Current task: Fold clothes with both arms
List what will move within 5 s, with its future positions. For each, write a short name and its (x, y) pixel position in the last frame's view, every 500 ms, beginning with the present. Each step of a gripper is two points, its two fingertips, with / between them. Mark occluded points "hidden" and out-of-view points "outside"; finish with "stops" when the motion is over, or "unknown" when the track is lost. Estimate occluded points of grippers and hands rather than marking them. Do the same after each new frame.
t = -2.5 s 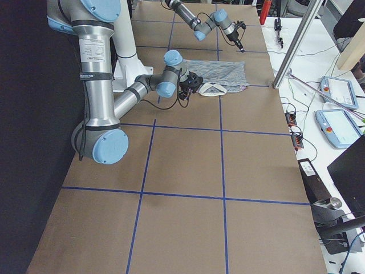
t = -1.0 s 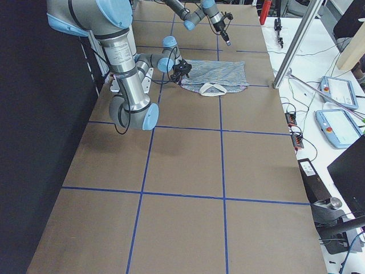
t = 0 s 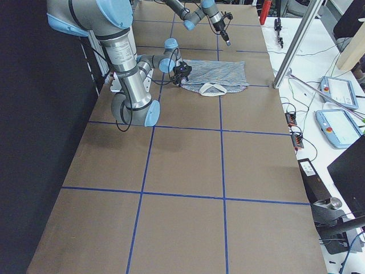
striped shirt with white collar: (215, 77) (215, 77) (214, 77) (213, 77) (212, 78) (212, 78) (212, 78) (210, 78) (205, 78) stops
robot's left gripper: (229, 45)/(230, 46) (229, 45)/(230, 46) (229, 46)/(230, 46) (223, 49)/(224, 50) (193, 55)/(195, 56) (179, 60)/(181, 62) (179, 62)/(181, 63) (179, 63)/(180, 63) (179, 62)/(179, 62) (175, 50)/(176, 50) (196, 49)/(196, 49)
robot's right gripper: (188, 81)/(180, 87) (186, 83)/(181, 87) (183, 84)/(182, 84) (182, 83)/(181, 83) (180, 83)/(179, 84) (180, 84)/(179, 84) (180, 83)/(180, 83) (180, 82)/(180, 83) (179, 83)/(179, 83) (173, 76)/(173, 76) (199, 72)/(198, 73)

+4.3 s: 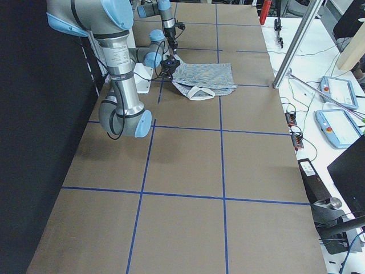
striped shirt with white collar: (202, 79) (205, 79) (208, 80) (211, 80) (216, 80) stops
robot's left gripper: (176, 55)/(176, 55) (185, 49)/(185, 49) (206, 49)/(207, 49) (219, 57)/(220, 57) (231, 58)/(232, 59) (231, 57)/(233, 58) (226, 64)/(226, 64) (230, 71)/(230, 71) (241, 64)/(241, 64) (236, 49)/(236, 49) (235, 22)/(235, 22)
robot's right gripper: (173, 80)/(172, 80) (186, 74)/(185, 74) (210, 73)/(210, 73) (225, 78)/(224, 78) (238, 82)/(237, 84) (243, 76)/(237, 84) (244, 74)/(237, 84) (244, 75)/(237, 85) (244, 77)/(236, 88) (249, 90)/(242, 101) (253, 125)/(252, 139)

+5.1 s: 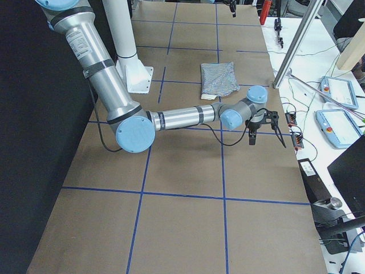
robot's left gripper: (235, 17)/(235, 17) outside outside outside outside outside/(201, 1) outside/(202, 0) outside stops
robot's right gripper: (252, 131)/(251, 146) (244, 157)/(246, 175) (224, 177)/(226, 197) (211, 175)/(214, 195) (207, 174)/(210, 194) (201, 172)/(204, 193) (202, 168)/(205, 188) (201, 169)/(203, 189) (201, 168)/(204, 187) (211, 160)/(215, 179) (216, 154)/(220, 173)

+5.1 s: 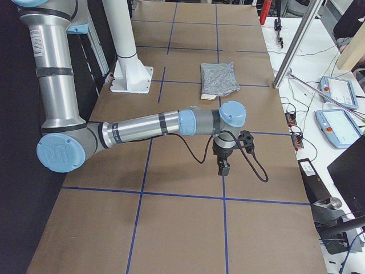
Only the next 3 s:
robot's right gripper: (216, 155)/(220, 173) (213, 158)/(217, 177) (211, 157)/(215, 175) (210, 160)/(214, 178) (209, 161)/(213, 179) stops

